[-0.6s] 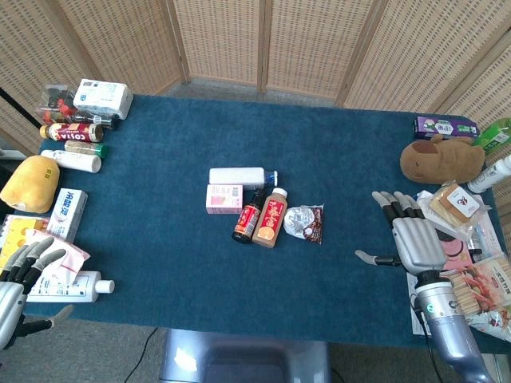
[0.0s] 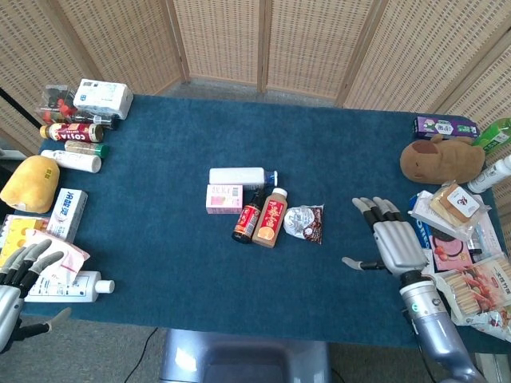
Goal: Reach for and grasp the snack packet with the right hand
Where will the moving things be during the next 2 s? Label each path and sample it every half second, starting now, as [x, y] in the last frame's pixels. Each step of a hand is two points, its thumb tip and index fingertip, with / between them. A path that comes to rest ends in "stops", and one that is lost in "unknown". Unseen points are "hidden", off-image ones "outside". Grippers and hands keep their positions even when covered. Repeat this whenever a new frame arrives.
left robot hand: [69, 310]/[62, 254] [67, 309]/[59, 253] [62, 308]/[53, 254] [56, 311]/[45, 256] [57, 312]/[47, 258]
right robot hand: [343, 259]/[353, 199] [300, 255]/[300, 201] [295, 246]/[292, 196] [302, 243]/[298, 199] [308, 237]/[303, 207]

